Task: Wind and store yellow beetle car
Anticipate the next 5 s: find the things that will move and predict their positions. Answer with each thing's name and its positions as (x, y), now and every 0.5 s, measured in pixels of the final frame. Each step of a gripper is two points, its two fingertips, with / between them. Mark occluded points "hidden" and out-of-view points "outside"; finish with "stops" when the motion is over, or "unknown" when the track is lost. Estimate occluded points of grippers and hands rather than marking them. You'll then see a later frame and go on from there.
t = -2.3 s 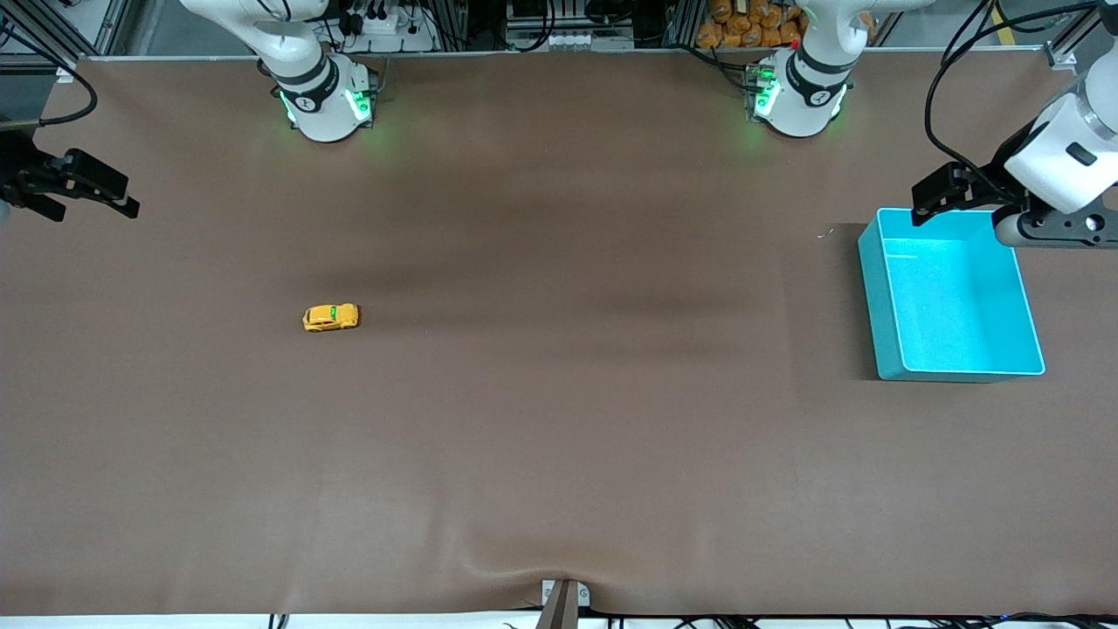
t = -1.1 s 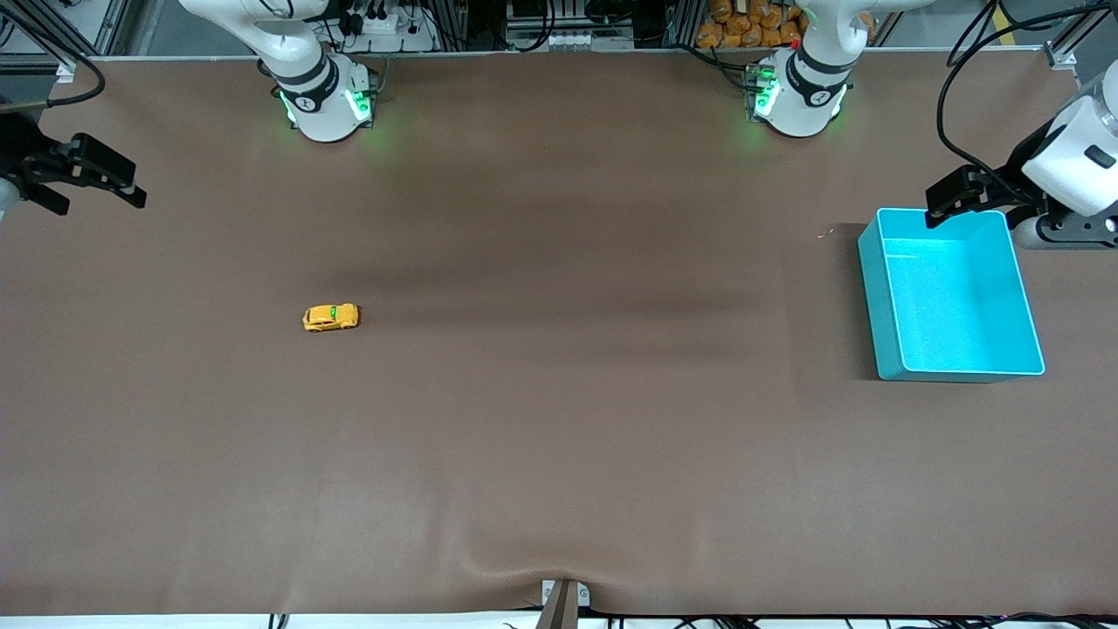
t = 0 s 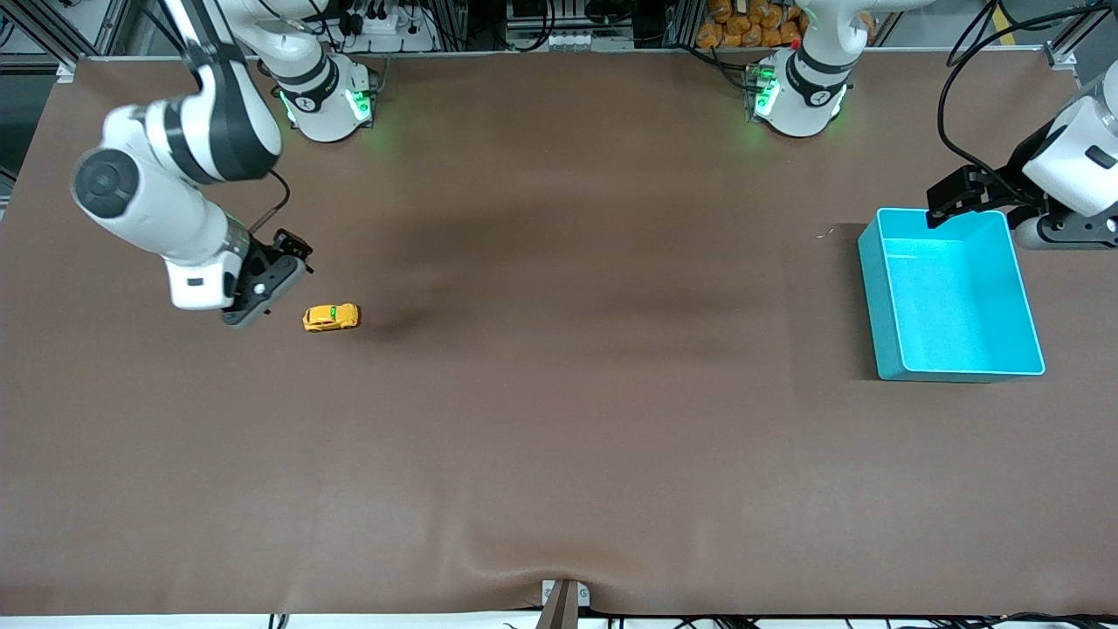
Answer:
yellow toy beetle car: (330, 316) (330, 316) (330, 316) (330, 316) (330, 316) (330, 316) (328, 317) (322, 318) (304, 320) (298, 320) (293, 320)
robot's right gripper: (266, 308)/(307, 271) (293, 339)/(312, 296) (305, 339)/(315, 299) (317, 338)/(324, 300) (323, 330)/(327, 303) (328, 326)/(331, 306) (326, 327)/(329, 307) (318, 328)/(322, 308) (299, 329)/(303, 309) (277, 329)/(282, 309) (271, 329)/(276, 309)

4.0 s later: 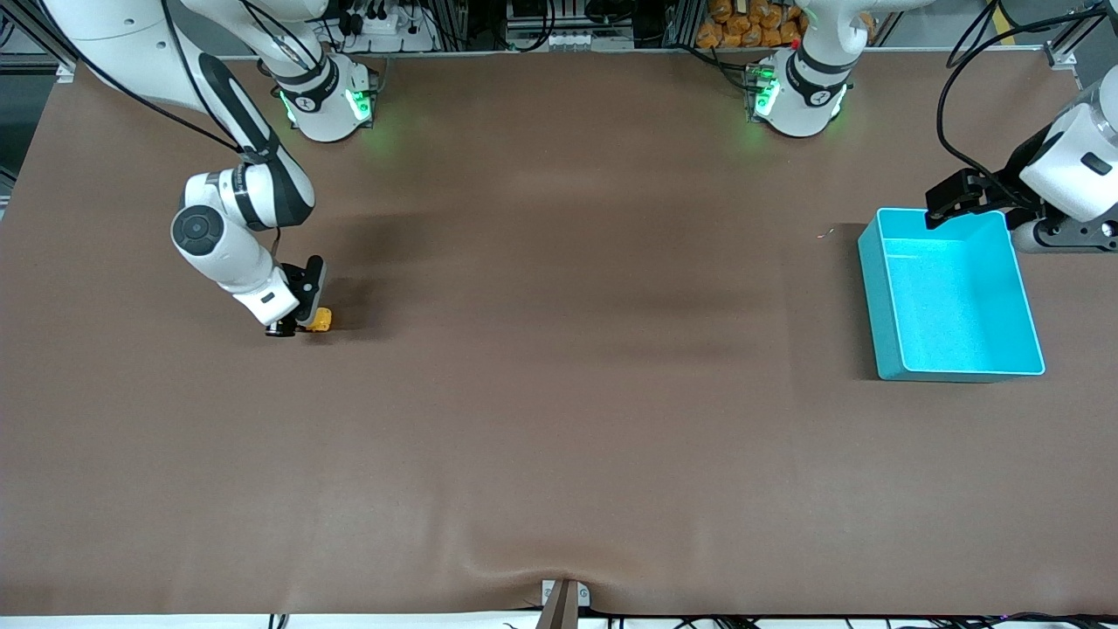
yellow toy beetle car: (304, 320) (299, 320) (293, 320) (288, 320) (282, 320) (277, 320) (263, 321) (252, 321) (275, 321) (444, 320) (671, 311)
robot's right gripper: (299, 329)/(304, 309) (278, 329)/(283, 309) (271, 329)/(276, 309) (271, 329)/(276, 309) (271, 329)/(276, 309) (270, 329)/(275, 309) (245, 330)/(251, 311) (244, 331)/(249, 311) (240, 345)/(248, 312) (210, 361)/(223, 317) (205, 358)/(225, 313)

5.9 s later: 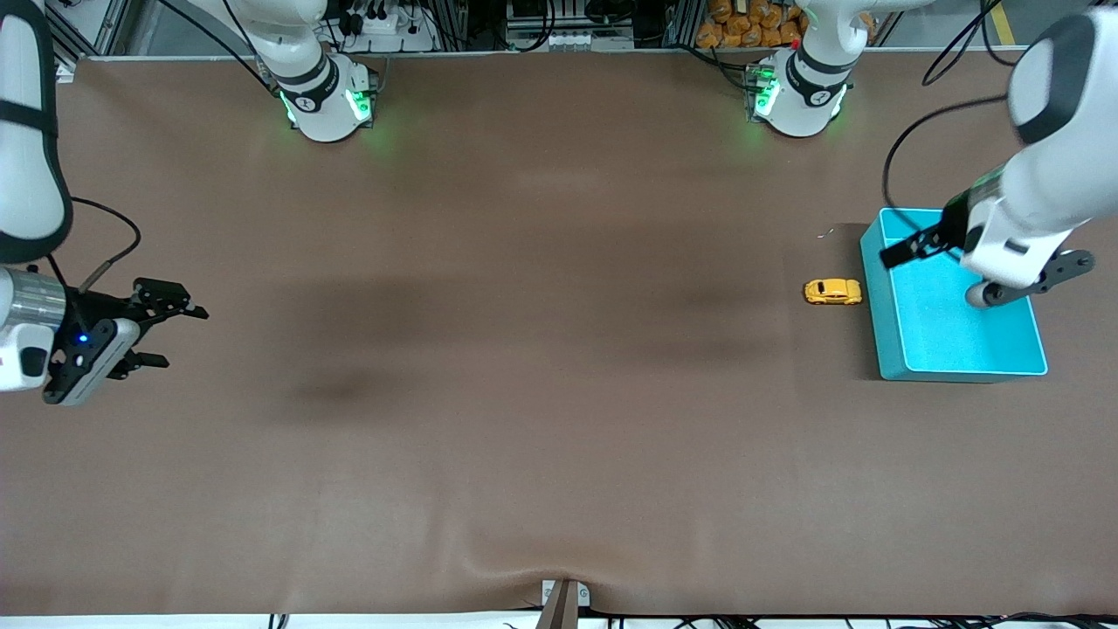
yellow toy beetle car: (832, 292) (832, 292) (832, 292) (832, 292) (832, 292) (831, 294) (830, 299) (845, 285) (896, 270) (928, 280) (956, 290)
robot's left gripper: (888, 259)/(945, 238) (849, 300)/(876, 257) (832, 306)/(840, 262) (844, 309)/(844, 266) (839, 314)/(838, 272) (834, 311)/(833, 283) (831, 312)/(830, 291) (842, 295)/(846, 272) (907, 274)/(922, 255) (972, 267)/(993, 256) (945, 292)/(967, 285)
robot's right gripper: (169, 360)/(205, 315) (171, 344)/(221, 309) (156, 324)/(213, 301) (149, 307)/(214, 297) (110, 288)/(181, 282) (95, 277)/(166, 275) (88, 262)/(158, 261) (70, 266)/(142, 267) (73, 267)/(144, 268) (61, 266)/(132, 269) (54, 266)/(125, 267)

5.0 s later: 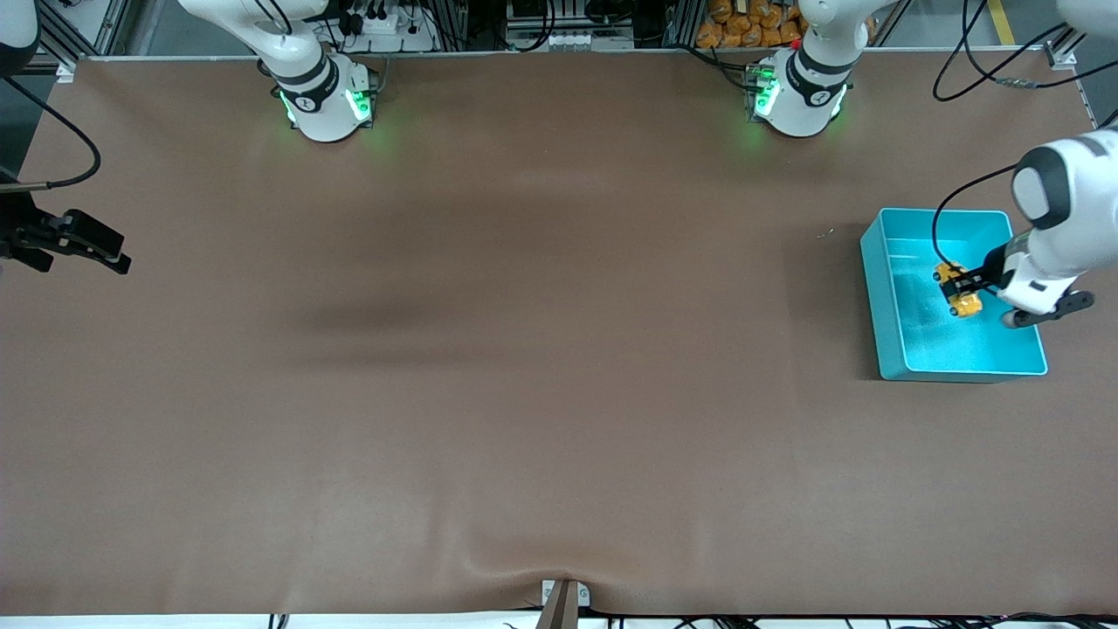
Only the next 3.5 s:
yellow toy beetle car: (957, 290) (946, 294) (935, 299) stops
robot's left gripper: (947, 291)/(969, 284) (933, 296)/(955, 291) (924, 299)/(945, 294) (927, 311)/(964, 301) (946, 324)/(993, 309) (993, 295)/(1057, 283) (981, 239)/(1059, 233) (936, 224)/(1016, 225)
robot's right gripper: (53, 266)/(125, 267) (57, 267)/(129, 266) (76, 269)/(148, 265) (78, 270)/(150, 267) (72, 274)/(146, 270) (71, 273)/(144, 269) (71, 265)/(143, 263) (72, 261)/(144, 259)

